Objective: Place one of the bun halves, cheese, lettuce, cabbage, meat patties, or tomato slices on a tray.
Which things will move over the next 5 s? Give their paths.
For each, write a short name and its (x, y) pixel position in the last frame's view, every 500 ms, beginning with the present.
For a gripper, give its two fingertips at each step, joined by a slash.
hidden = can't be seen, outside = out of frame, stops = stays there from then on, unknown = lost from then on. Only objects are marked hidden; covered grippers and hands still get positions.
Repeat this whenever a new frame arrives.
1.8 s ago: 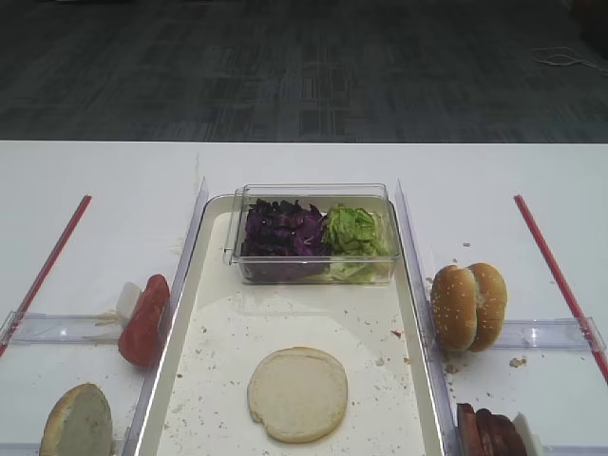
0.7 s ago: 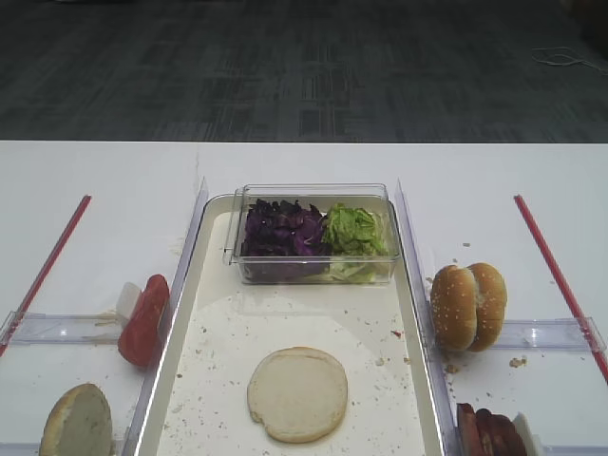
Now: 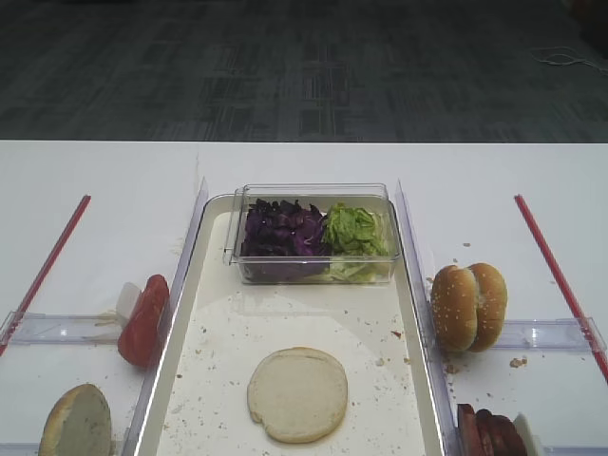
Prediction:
green lettuce leaf: (356, 228) (356, 228) (356, 228) (356, 228) (356, 228) (356, 228) (356, 228) (357, 231) (357, 233) (358, 232) (361, 216)
black robot gripper: outside outside (533, 261)/(606, 247) (497, 226)/(569, 221) (464, 200)/(534, 197) (378, 200)/(442, 187) (323, 219)/(383, 201) (336, 228)/(375, 217) (348, 238)/(366, 234) (355, 240)/(362, 239) (359, 219)/(366, 218)

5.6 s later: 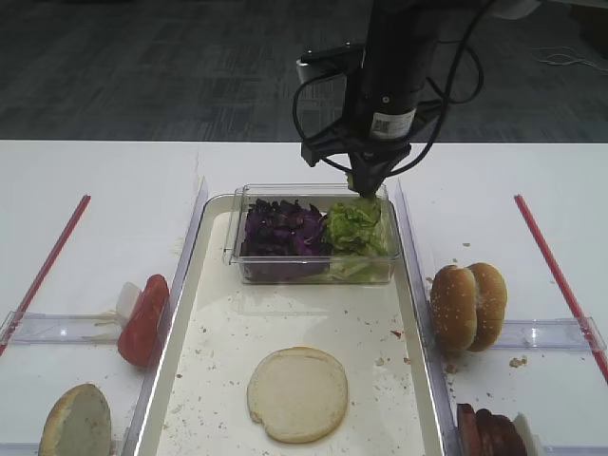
green lettuce leaf: (364, 198) (407, 236) (385, 293) (310, 350) (301, 364) (281, 385) (283, 396) (301, 395) stops
black robot gripper: (363, 196)/(371, 195) (403, 235)/(411, 233) (380, 293)/(388, 289) (305, 350)/(314, 344) (297, 363)/(305, 357) (276, 383)/(322, 340) (268, 390)/(334, 327) (275, 383)/(337, 323) (324, 312)/(389, 268) (377, 242)/(443, 214) (504, 211)/(561, 200)

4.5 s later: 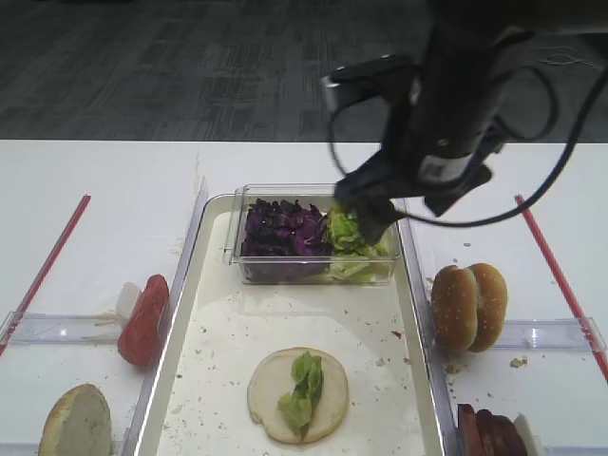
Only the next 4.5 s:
black robot gripper: (371, 243)/(438, 215) (499, 212)/(556, 201) (555, 200)/(606, 196) (563, 219)/(606, 214) outside outside outside outside outside outside

